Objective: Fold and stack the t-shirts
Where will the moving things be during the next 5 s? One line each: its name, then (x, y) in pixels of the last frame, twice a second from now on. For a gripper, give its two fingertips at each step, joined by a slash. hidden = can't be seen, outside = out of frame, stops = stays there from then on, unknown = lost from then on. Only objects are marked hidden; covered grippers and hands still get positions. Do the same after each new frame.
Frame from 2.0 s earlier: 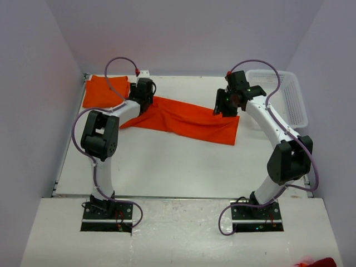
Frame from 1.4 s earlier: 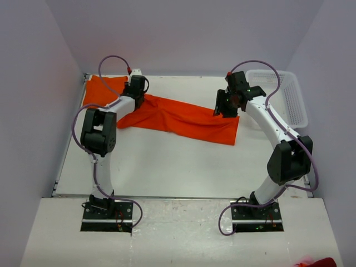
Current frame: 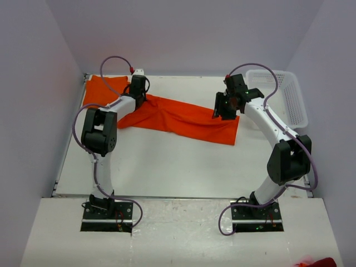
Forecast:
orange t-shirt: (180, 118) (179, 117) (179, 118) (180, 118) (180, 118) (180, 118) (181, 124) (180, 136) (180, 142) stops
robot's left gripper: (139, 97)/(139, 97) (143, 84)/(143, 84) (141, 77)/(148, 76) (151, 98)/(151, 98) (152, 105)/(152, 105) (154, 111)/(154, 111) (153, 109)/(153, 109) (161, 109)/(161, 109) (184, 108)/(184, 108) (189, 105)/(189, 105) (184, 96)/(184, 96)
robot's right gripper: (213, 117)/(221, 119) (213, 119)/(221, 120) (212, 121)/(219, 122) (209, 123)/(209, 123) (200, 127)/(200, 127) (202, 130)/(202, 130) (202, 140)/(202, 140) (188, 159)/(188, 159) (167, 165)/(167, 165) (174, 161)/(174, 161) (187, 150)/(188, 149)

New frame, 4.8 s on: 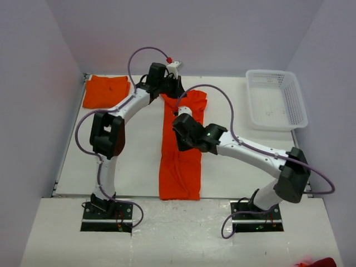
orange t-shirt: (181, 145) (181, 145) (182, 143) (185, 134) (183, 128) (179, 127) (178, 130) stops
robot's left gripper: (187, 96)/(187, 96) (180, 120)/(180, 120) (184, 122)/(184, 122) (189, 116)/(189, 116) (179, 112)/(179, 112) (175, 108)/(175, 108) (174, 112)/(174, 112) (172, 105)/(174, 105) (162, 160)/(163, 160) (160, 178)/(164, 179) (159, 182)/(165, 184)
robot's right gripper: (178, 145)/(179, 144) (199, 171)/(199, 171) (193, 180)/(193, 180) (190, 167)/(190, 167) (196, 158)/(196, 158) (196, 160)/(196, 160) (192, 168)/(193, 168) (196, 166)/(203, 165) (200, 180)/(206, 179) (196, 183)/(202, 182) (194, 182)/(201, 182)

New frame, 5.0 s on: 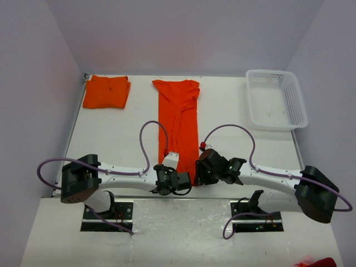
orange t-shirt: (178, 131) (178, 131) (178, 131) (178, 132) (177, 133) (176, 133) (176, 133) (176, 135) (176, 136) stops
robot's left gripper: (159, 183)/(165, 184) (157, 181)/(164, 182) (160, 180)/(162, 180) (158, 181)/(158, 181) (156, 183)/(156, 183) (156, 183)/(156, 183) (154, 184)/(154, 184) (151, 185)/(151, 185) (151, 189)/(151, 189) (151, 190)/(151, 190) (154, 192)/(154, 192)
robot's right gripper: (194, 182)/(201, 182) (195, 185)/(201, 184) (195, 185)/(201, 184) (196, 186)/(203, 185) (194, 182)/(201, 181) (192, 184)/(197, 184) (193, 184)/(193, 184) (196, 184)/(196, 184) (198, 186)/(198, 186) (198, 186)/(198, 186) (200, 181)/(200, 181)

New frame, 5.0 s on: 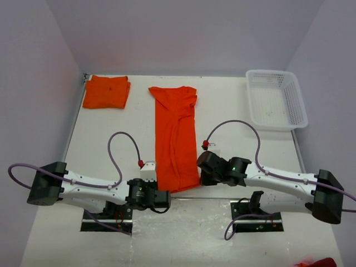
orange t-shirt: (175, 138) (175, 133) (174, 128) (174, 124) (174, 122) stops
robot's left gripper: (154, 192)/(154, 192) (156, 191)/(156, 191) (155, 147)/(155, 147) (153, 129)/(153, 129) (157, 121)/(157, 121) (143, 101)/(161, 101) (157, 115)/(157, 115) (155, 123)/(155, 123) (159, 119)/(159, 119) (160, 118)/(160, 118) (161, 116)/(161, 116)
robot's right gripper: (200, 181)/(200, 181) (206, 182)/(206, 182) (199, 152)/(199, 152) (196, 132)/(196, 132) (192, 119)/(192, 119) (195, 107)/(207, 106) (196, 121)/(196, 121) (193, 131)/(193, 131) (179, 139)/(179, 139) (182, 148)/(182, 148) (183, 148)/(183, 148)

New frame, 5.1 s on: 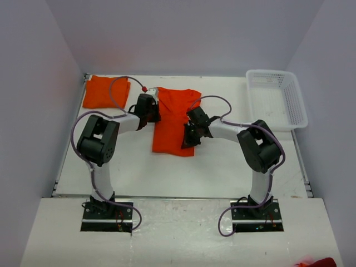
orange t-shirt: (176, 121) (178, 122) (179, 123) (179, 123) (178, 123) (178, 125) (179, 132) (182, 137) stops
robot's left gripper: (160, 117)/(160, 117) (160, 118)/(160, 118) (165, 139)/(165, 139) (166, 145)/(166, 145) (165, 153)/(165, 153) (163, 157)/(163, 157) (162, 167)/(162, 167) (160, 179)/(160, 179) (164, 173)/(164, 173) (150, 160)/(161, 160) (154, 169)/(167, 170)
robot's right gripper: (183, 148)/(183, 148) (188, 148)/(188, 148) (185, 127)/(185, 127) (191, 128)/(191, 128) (192, 130)/(192, 130) (192, 131)/(192, 131) (194, 140)/(194, 140) (196, 149)/(196, 149) (198, 135)/(199, 135) (206, 164)/(214, 165) (201, 181)/(210, 184)

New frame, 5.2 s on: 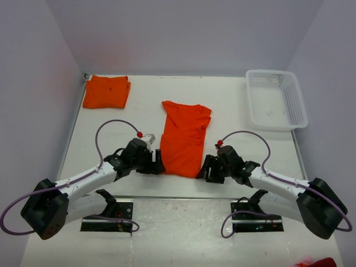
orange t-shirt: (182, 139) (182, 139) (182, 140) (182, 140) (182, 140) (182, 141) (182, 141) (179, 147) (178, 155) (183, 151) (183, 142)
robot's left gripper: (152, 169)/(165, 170) (151, 169)/(164, 169) (152, 169)/(165, 169) (151, 170)/(165, 170) (152, 169)/(164, 170) (152, 168)/(158, 168) (155, 170)/(155, 170) (160, 177)/(160, 177) (160, 188)/(160, 188) (160, 188)/(160, 188) (172, 152)/(172, 152)
robot's right gripper: (197, 178)/(206, 180) (190, 171)/(199, 174) (185, 172)/(193, 175) (192, 176)/(192, 177) (191, 176)/(191, 176) (193, 177)/(193, 177) (193, 177)/(193, 177) (193, 179)/(193, 179) (201, 192)/(201, 192) (205, 193)/(205, 193) (207, 160)/(207, 160)

